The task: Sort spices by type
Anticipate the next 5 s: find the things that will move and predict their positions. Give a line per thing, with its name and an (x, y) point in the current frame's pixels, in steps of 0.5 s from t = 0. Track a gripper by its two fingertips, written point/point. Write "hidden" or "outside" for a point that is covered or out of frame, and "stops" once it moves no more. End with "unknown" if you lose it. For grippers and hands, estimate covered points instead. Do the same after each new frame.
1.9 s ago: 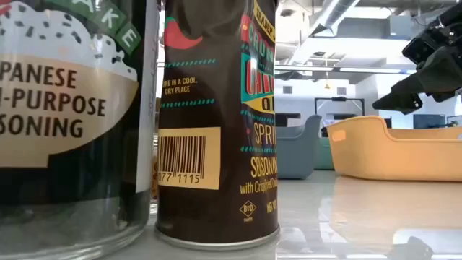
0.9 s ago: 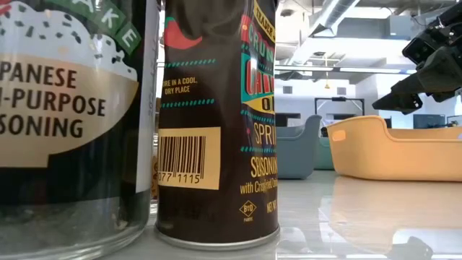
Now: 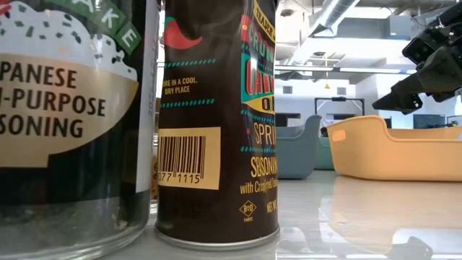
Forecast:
robot's left gripper: (116, 65)/(92, 34) (124, 13)/outside (146, 32)/(147, 8) (105, 83)/(121, 76) (77, 100)/(88, 95) (62, 107)/(69, 103) (61, 107)/(67, 103) (50, 116)/(55, 112) (96, 89)/(107, 81) (166, 62)/(178, 52) (205, 81)/(216, 73)

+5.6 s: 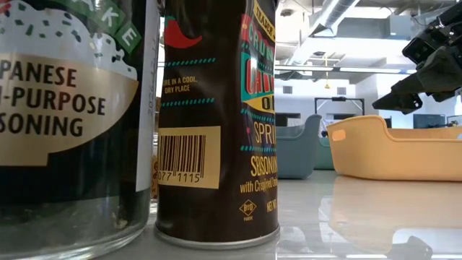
robot's left gripper: (211, 119)/(222, 115) (216, 124)/(228, 120) (215, 124)/(228, 120) (216, 126)/(230, 122) (214, 131)/(228, 130) (213, 132)/(229, 130) (213, 114)/(230, 110) (197, 77)/(206, 77) (186, 43)/(196, 37) (194, 40)/(204, 36) (183, 46)/(187, 31)
robot's right gripper: (391, 92)/(373, 108) (391, 92)/(373, 108) (391, 92)/(373, 108) (391, 92)/(373, 108) (391, 92)/(373, 108) (391, 92)/(373, 108) (391, 92)/(373, 108) (391, 92)/(373, 108) (390, 90)/(372, 106) (383, 78)/(366, 94) (364, 39)/(351, 61)

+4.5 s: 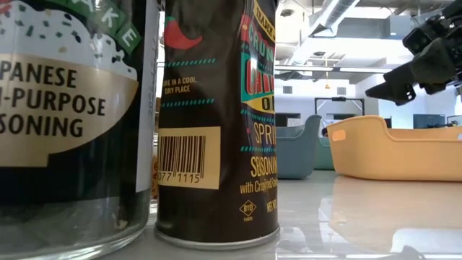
robot's left gripper: (194, 40)/(204, 36) (183, 46)/(187, 31) (143, 56)/(133, 34) (131, 50)/(111, 22) (132, 48)/(112, 18) (131, 48)/(112, 18) (131, 49)/(113, 18) stops
robot's right gripper: (383, 78)/(366, 94) (364, 39)/(351, 61) (324, 28)/(330, 50) (418, 33)/(447, 45) outside outside outside outside outside outside outside

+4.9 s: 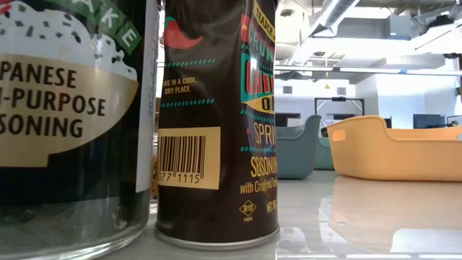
robot's right gripper: outside outside outside outside outside outside outside outside outside (432, 47)/(452, 54) (387, 69)/(401, 73)

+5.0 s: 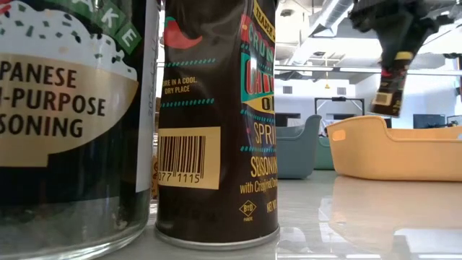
brown chili onion seasoning can: (392, 84) (373, 107) hidden hidden hidden hidden hidden hidden hidden hidden hidden
robot's left gripper: (134, 48)/(116, 23) (135, 48)/(118, 22) (135, 48)/(118, 21) (135, 48)/(118, 21) (134, 49)/(118, 22) (134, 49)/(118, 23) (134, 50)/(118, 23) (134, 49)/(118, 22) (143, 23)/outside (126, 11)/outside (126, 34)/(126, 5)
robot's right gripper: (387, 69)/(401, 73) (367, 98)/(378, 100) (359, 127)/(368, 128) (354, 134)/(363, 134) (352, 134)/(362, 134) (349, 135)/(361, 135) (349, 114)/(364, 115) (357, 67)/(381, 75) (353, 31)/(378, 47) (384, 39)/(412, 54) (407, 55)/(421, 88)

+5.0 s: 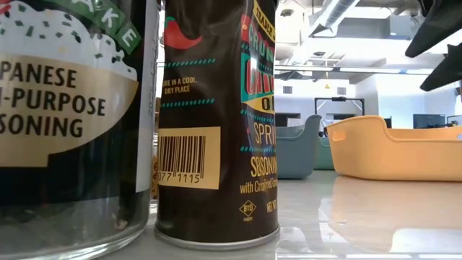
robot's left gripper: (126, 34)/(126, 5) (54, 69)/(6, 56) (30, 100)/outside (26, 126)/outside (25, 135)/outside (22, 143)/outside (22, 143)/outside (9, 144)/outside (8, 143)/outside (71, 90)/(51, 84) (182, 42)/(185, 31)
robot's right gripper: (407, 55)/(421, 88) (410, 38)/(419, 78) (392, 13)/(407, 64) (362, 14)/(382, 62) (353, 18)/(373, 64) (354, 17)/(373, 63) (354, 17)/(374, 63) (354, 17)/(374, 63) (354, 17)/(374, 63) (373, 43)/(394, 80) (393, 37)/(403, 70)

